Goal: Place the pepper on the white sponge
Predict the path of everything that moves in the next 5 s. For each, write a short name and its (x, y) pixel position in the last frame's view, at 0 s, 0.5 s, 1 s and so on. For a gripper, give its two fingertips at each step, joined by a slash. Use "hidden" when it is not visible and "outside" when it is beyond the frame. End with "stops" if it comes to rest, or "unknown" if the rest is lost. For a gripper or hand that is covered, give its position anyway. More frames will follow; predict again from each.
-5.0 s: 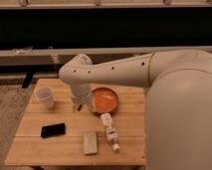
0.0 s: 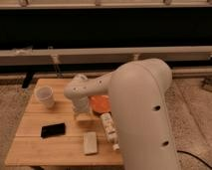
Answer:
robot's right gripper: (74, 117)/(92, 115) (74, 118)/(90, 116) (70, 118)/(93, 115) (68, 113)/(90, 109) (63, 109)/(85, 104) (63, 106)/(84, 101) (66, 101)/(87, 97) (67, 99)/(87, 96) (72, 100)/(85, 97) (77, 100)/(80, 99) (77, 100)/(78, 99)

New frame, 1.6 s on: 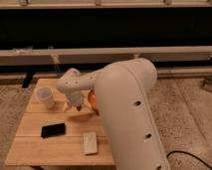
dark red pepper: (80, 105) (80, 104) (79, 104) (79, 104) (79, 104) (79, 104) (78, 104) (78, 104) (77, 108) (76, 112) (75, 116)
robot's right gripper: (66, 112)/(89, 108) (62, 109)/(84, 104) (63, 105)/(84, 100) (67, 101)/(87, 96) (67, 99)/(87, 96) (73, 100)/(84, 98) (78, 99)/(79, 99) (77, 100)/(78, 99) (76, 103)/(77, 103) (75, 109)/(76, 109) (73, 114)/(74, 114)

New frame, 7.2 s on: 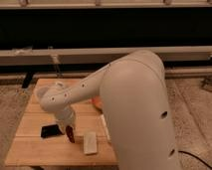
dark red pepper: (70, 134) (72, 136) (77, 139) (79, 140) (80, 139) (80, 138) (81, 138) (82, 137) (81, 137) (78, 136) (78, 135)
robot's right gripper: (68, 128)/(70, 128) (71, 130)/(72, 129) (75, 132)/(76, 132) (81, 135)/(82, 135) (83, 138)/(91, 137) (80, 139)/(99, 136) (79, 136)/(86, 135) (82, 133)/(84, 133) (80, 131)/(81, 131) (77, 131)/(79, 131) (76, 130)/(78, 130)

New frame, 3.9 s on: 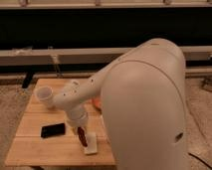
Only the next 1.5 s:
dark red pepper: (82, 137) (79, 136) (78, 135) (78, 134)
robot's right gripper: (79, 132)/(81, 131) (77, 131)/(79, 131) (78, 131)/(80, 130) (73, 129)/(77, 129)

